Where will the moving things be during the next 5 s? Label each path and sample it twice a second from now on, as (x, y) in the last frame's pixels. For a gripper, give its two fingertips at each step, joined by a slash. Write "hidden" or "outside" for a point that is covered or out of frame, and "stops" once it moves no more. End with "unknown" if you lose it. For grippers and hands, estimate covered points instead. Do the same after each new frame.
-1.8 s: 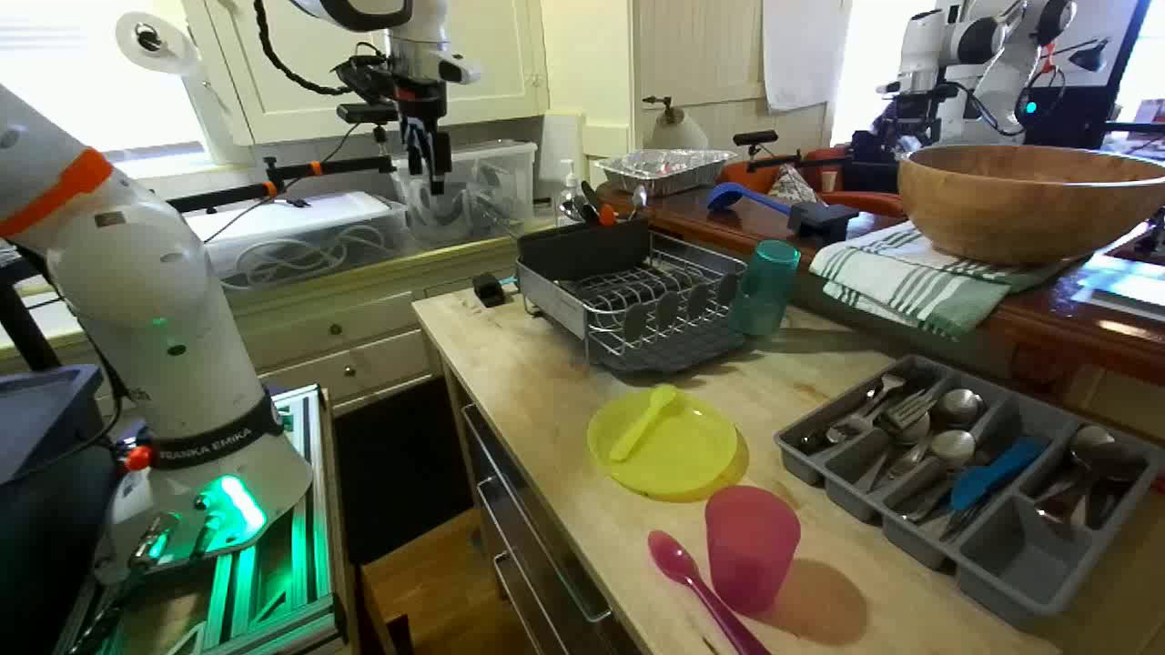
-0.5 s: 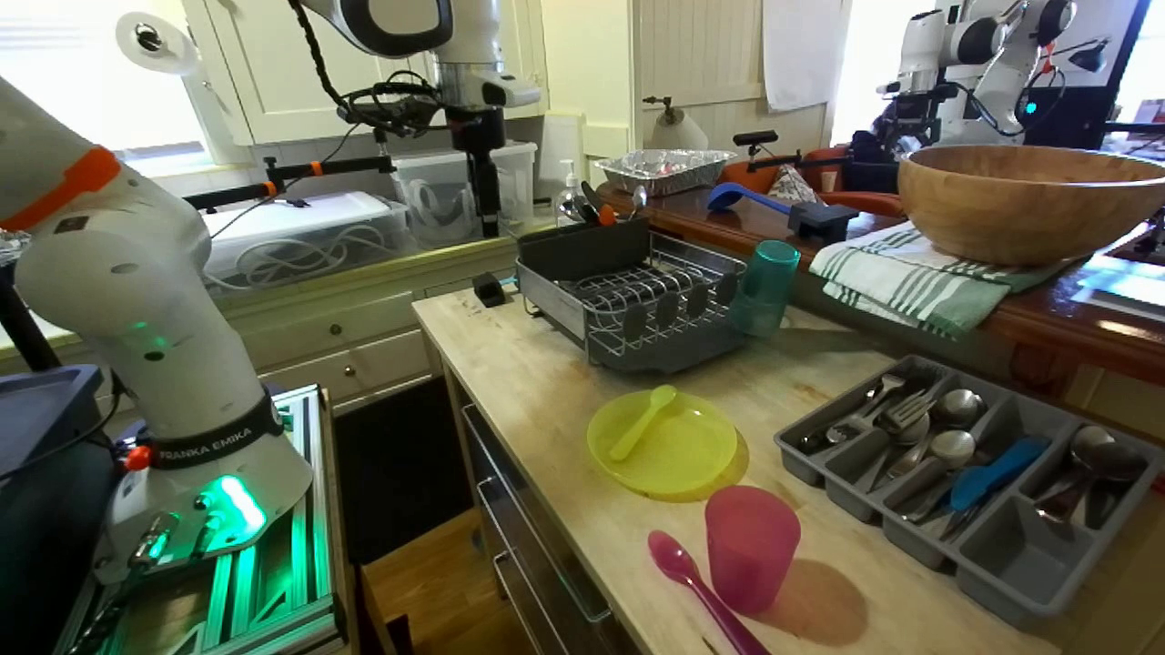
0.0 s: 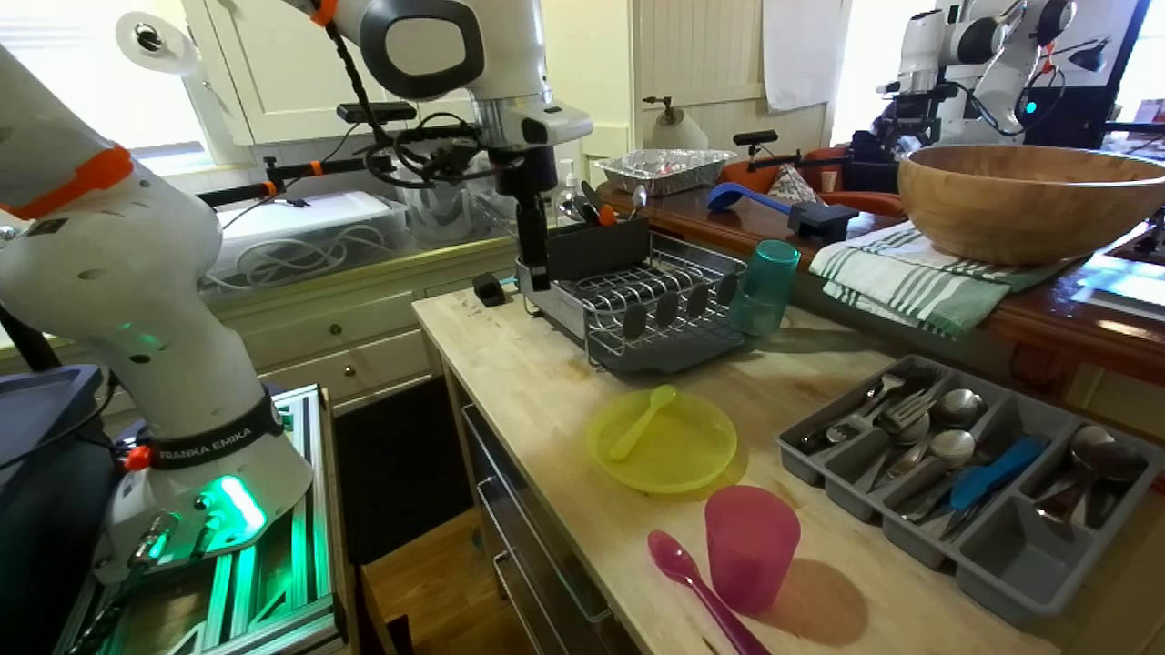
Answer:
yellow plastic spoon: (644, 420) (644, 420) (644, 420) (644, 420) (644, 420) (644, 420) (644, 420) (645, 421) (650, 423) (652, 421) (674, 393)
gripper: (543, 289)/(541, 263) (564, 351)/(568, 317) (564, 368)/(570, 330) (593, 374)/(587, 337) (614, 419)/(584, 381) (641, 434)/(605, 396) (657, 428)/(619, 392) (675, 435)/(636, 404) (674, 423)/(655, 410) (670, 420)/(663, 414) (689, 402)/(680, 398)

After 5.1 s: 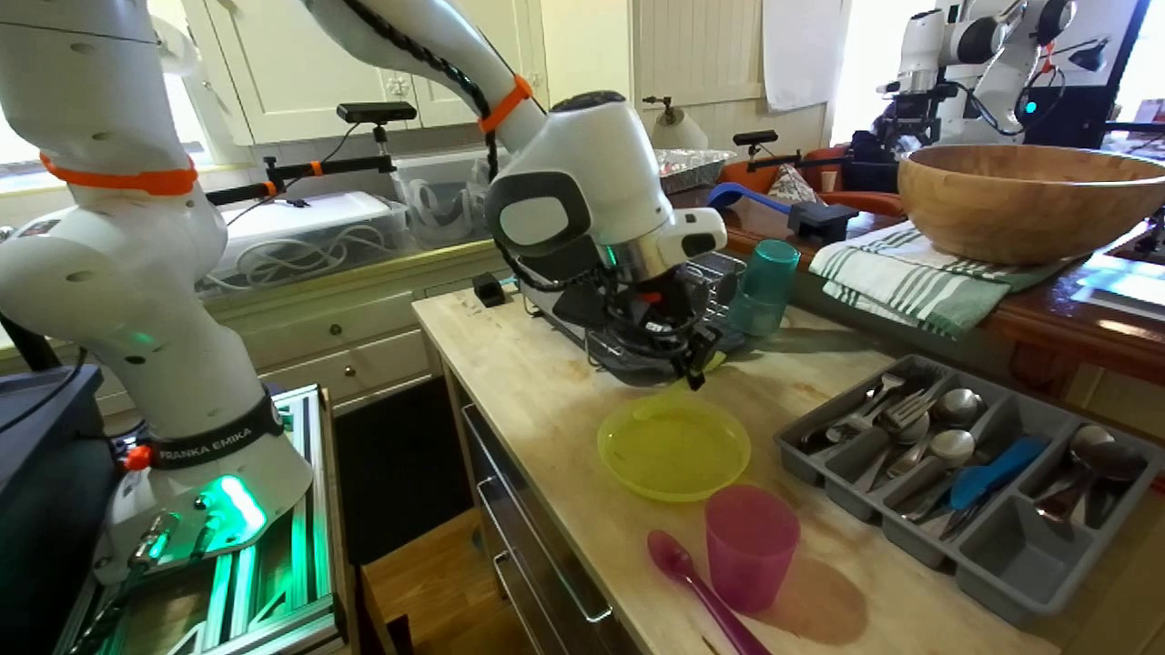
yellow plastic spoon: (681, 384) (677, 283) (642, 243) (604, 208) (584, 192) (581, 193) hidden hidden hidden hidden hidden
gripper: (697, 385)/(687, 382) (697, 281)/(687, 280) (650, 206)/(641, 205) (606, 185)/(598, 184) (596, 188)/(588, 187) (591, 185)/(583, 184) (575, 175)/(567, 175) (559, 171)/(551, 171) (548, 180)/(540, 180) (558, 183)/(551, 184) (562, 189)/(555, 191)

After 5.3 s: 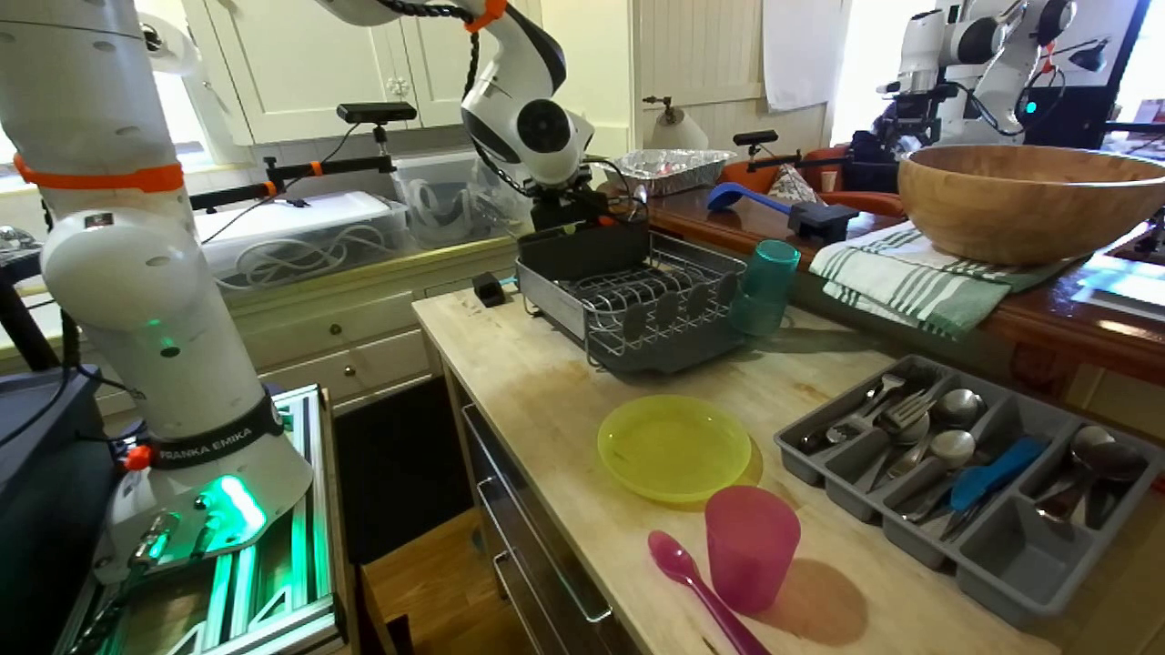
gripper: (562, 191)/(555, 193) (558, 190)/(551, 192) (560, 190)/(553, 192) (555, 189)/(548, 192) (552, 192)/(545, 195) (555, 191)/(549, 194) (557, 192)/(550, 194) (560, 196)/(553, 199) (568, 197)/(557, 201) (580, 190)/(547, 203) (587, 176)/(547, 191)

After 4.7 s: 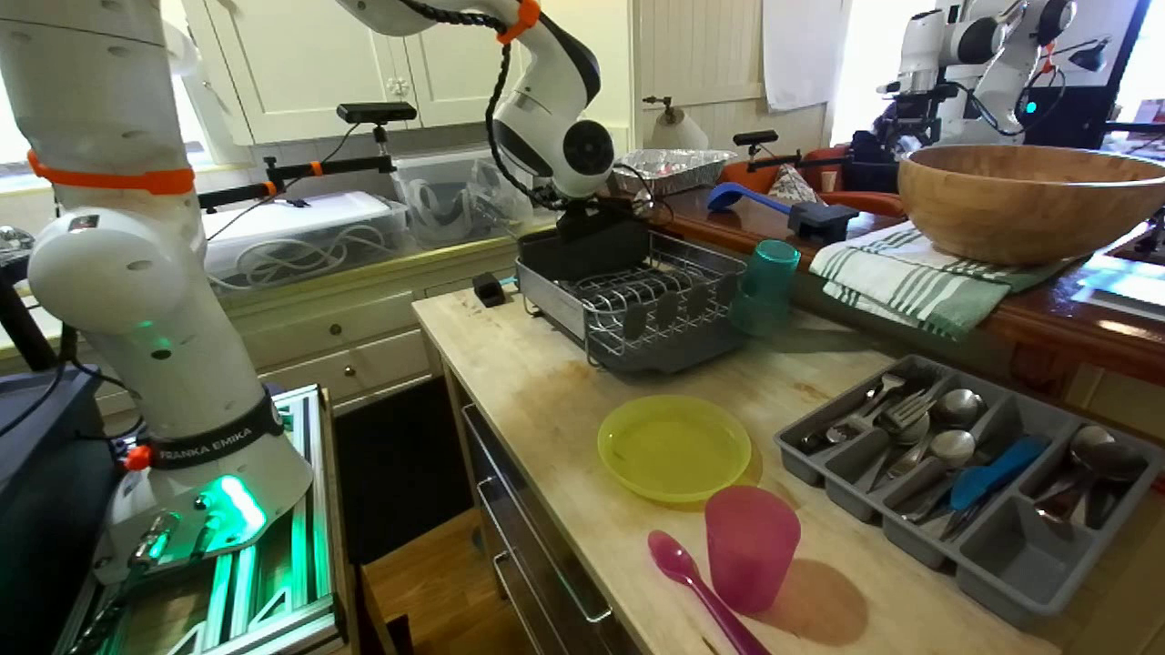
gripper: (583, 186)/(544, 201) (591, 170)/(550, 184) (601, 160)/(557, 170) (610, 176)/(565, 182) (622, 212)/(578, 212) (627, 199)/(585, 198) (625, 208)/(589, 204) (612, 255)/(587, 238) (597, 295)/(580, 267) (595, 292)/(579, 265) (623, 321)/(617, 287)

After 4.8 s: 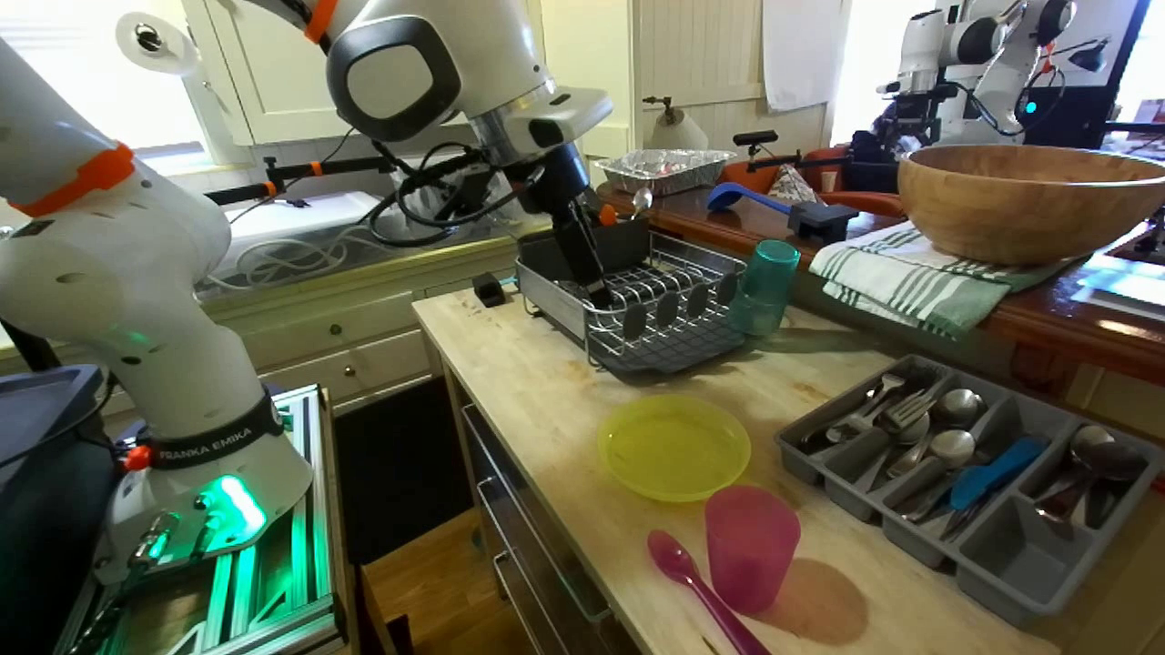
yellow plastic plate: (673, 448) (673, 448) (673, 448) (673, 448) (673, 448) (673, 448) (673, 448) (675, 448) (675, 452) (654, 451) (655, 423)
gripper: (607, 304)/(596, 273) (649, 350)/(647, 314) (684, 387)/(682, 348) (691, 387)/(673, 349) (669, 389)/(628, 356) (629, 402)/(585, 372) (624, 415)/(587, 395) (629, 430)/(592, 411) (618, 435)/(606, 428) (615, 405)/(613, 403) (618, 369)/(616, 367)

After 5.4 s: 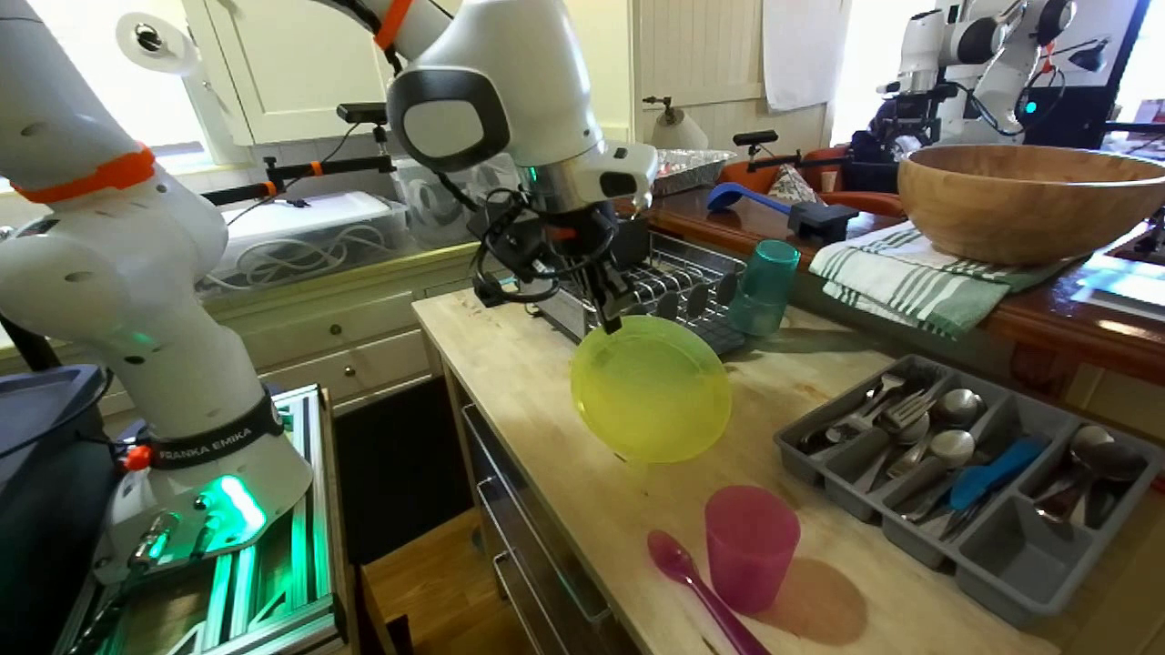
yellow plastic plate: (650, 389) (642, 327) (636, 278) (630, 238) (620, 221) (613, 219) (617, 222) (626, 224) (644, 223) (645, 220) (657, 213)
gripper: (613, 330)/(611, 329) (606, 272)/(604, 271) (603, 218)/(601, 216) (599, 185)/(597, 183) (585, 168)/(583, 165) (579, 170)/(577, 167) (584, 180)/(582, 178) (595, 175)/(593, 173) (615, 175)/(613, 173) (616, 175)/(614, 173) (631, 165)/(629, 162)

